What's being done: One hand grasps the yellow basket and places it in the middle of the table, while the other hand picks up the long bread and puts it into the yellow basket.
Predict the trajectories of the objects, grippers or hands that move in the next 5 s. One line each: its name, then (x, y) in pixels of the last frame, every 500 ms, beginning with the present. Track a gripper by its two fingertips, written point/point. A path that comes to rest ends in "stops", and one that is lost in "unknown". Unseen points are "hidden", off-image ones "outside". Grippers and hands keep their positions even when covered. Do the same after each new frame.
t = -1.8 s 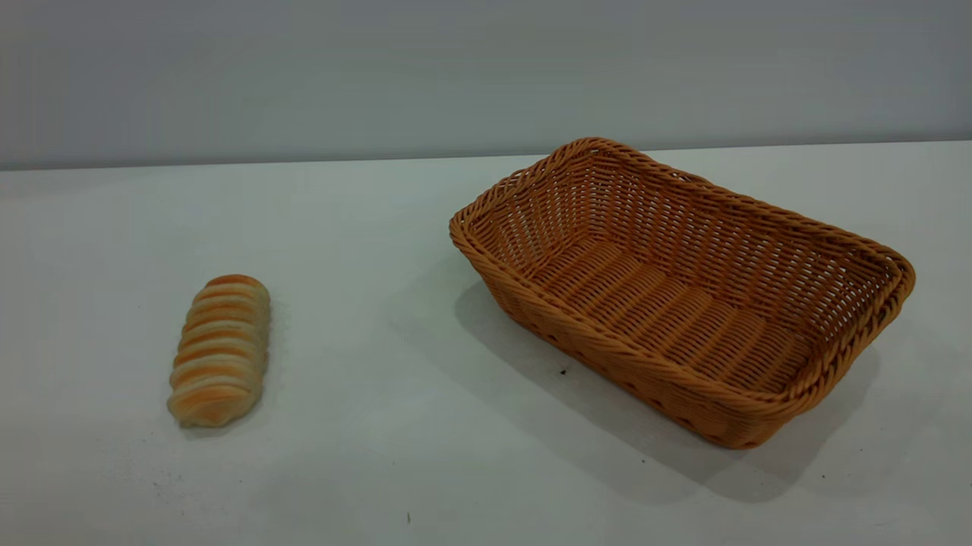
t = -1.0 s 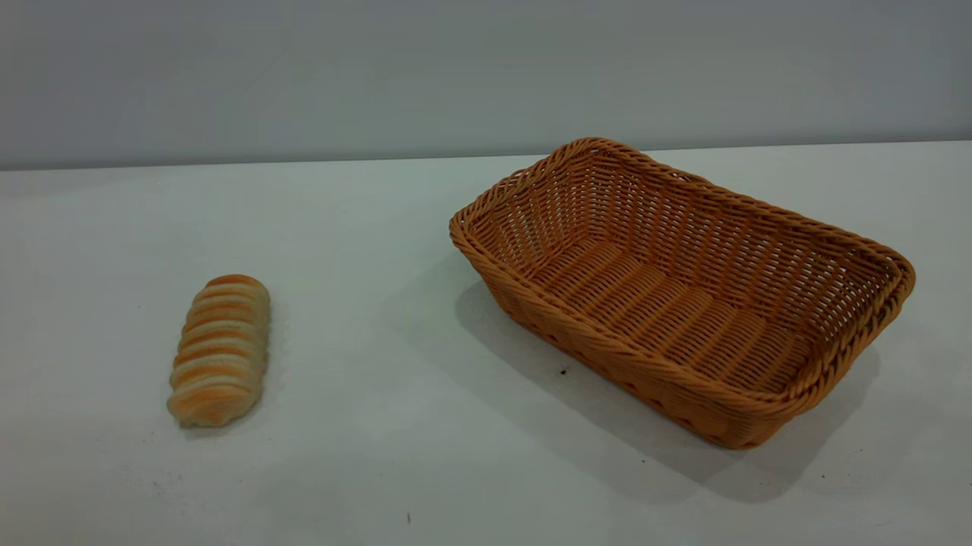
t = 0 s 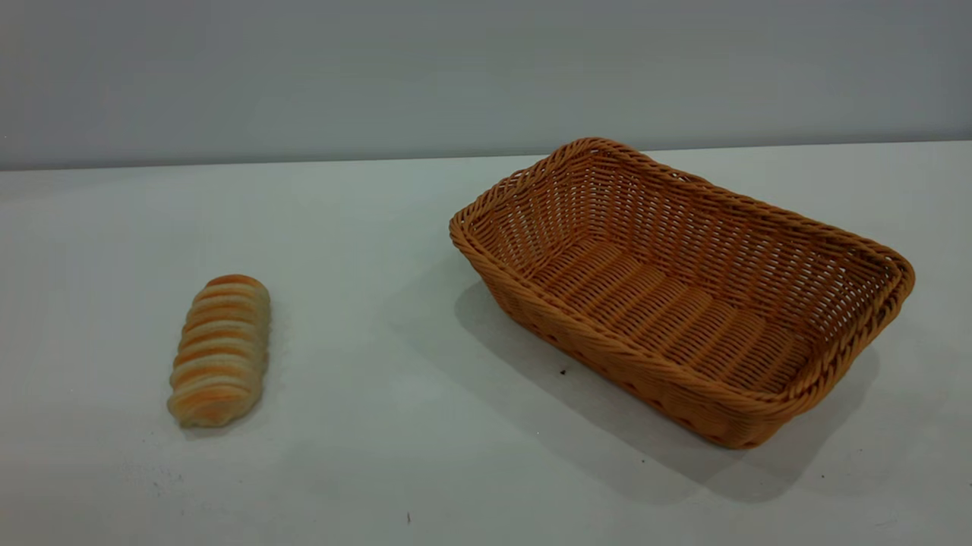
yellow-brown wicker basket: (680, 294) (680, 294) (680, 294) (669, 298) (654, 304) (638, 309) (557, 317) (471, 330) (474, 340) stops
robot's right gripper: outside outside (951, 285)/outside (845, 339)/(900, 365) (799, 341)/(848, 370) (808, 361)/(818, 367) (726, 307)/(735, 311) (635, 306)/(662, 316) (764, 183)/(811, 212) outside outside

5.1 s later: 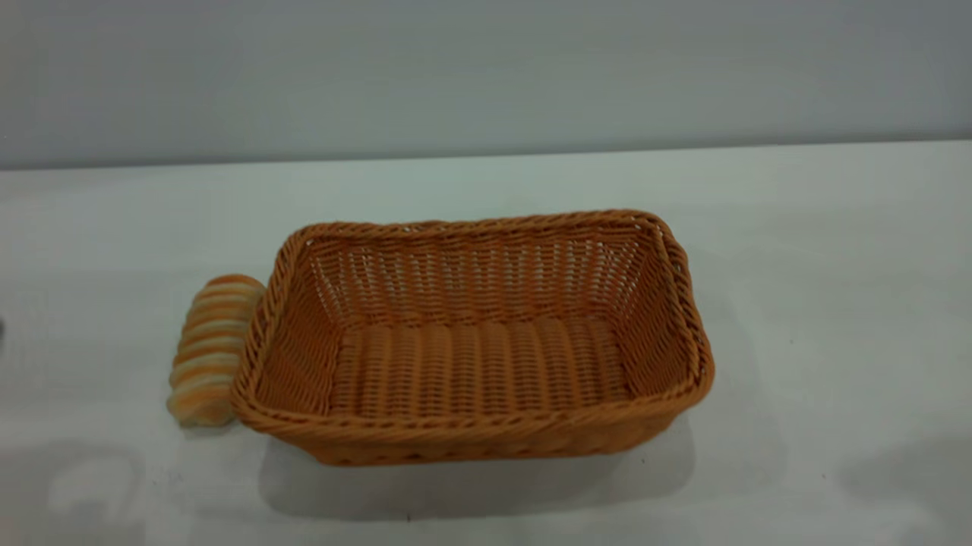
long ridged bread: (220, 350) (220, 350) (220, 351) (211, 330) (158, 211) (365, 186) (421, 314) (415, 343) stops
robot's left gripper: outside (133, 354)/(187, 340) (166, 365)/(216, 351) (186, 383)/(213, 375) (136, 222)/(140, 220) (326, 208)/(330, 209) (351, 237)/(385, 238) outside/(58, 89) outside outside outside

